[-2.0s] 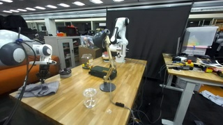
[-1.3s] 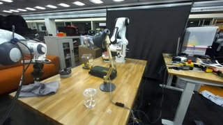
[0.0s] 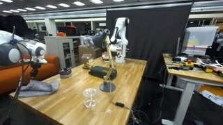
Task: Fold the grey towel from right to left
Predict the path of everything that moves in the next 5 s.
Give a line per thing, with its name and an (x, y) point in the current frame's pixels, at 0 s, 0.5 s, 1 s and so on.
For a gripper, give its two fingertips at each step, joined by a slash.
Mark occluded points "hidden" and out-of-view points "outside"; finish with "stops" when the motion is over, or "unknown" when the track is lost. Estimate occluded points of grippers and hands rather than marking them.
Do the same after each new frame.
gripper: (33, 80)/(33, 80) (37, 79)/(37, 79) (37, 79)/(37, 79) (39, 78)/(39, 77) (39, 76)/(40, 76) (42, 75)/(42, 75) (43, 73)/(43, 73) (38, 73)/(39, 73) (36, 73)/(36, 73) (36, 73)/(36, 73) (38, 72)/(38, 72)

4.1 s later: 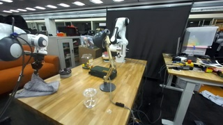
gripper: (36, 73)/(36, 73) (36, 74)/(36, 74) (37, 72)/(38, 72) (33, 72)/(33, 72) (23, 72)/(23, 73) (22, 72)/(22, 72) (22, 73)/(23, 73) (24, 73)/(25, 73) (17, 73)/(17, 73) (12, 81)/(12, 81) (10, 86)/(11, 87)

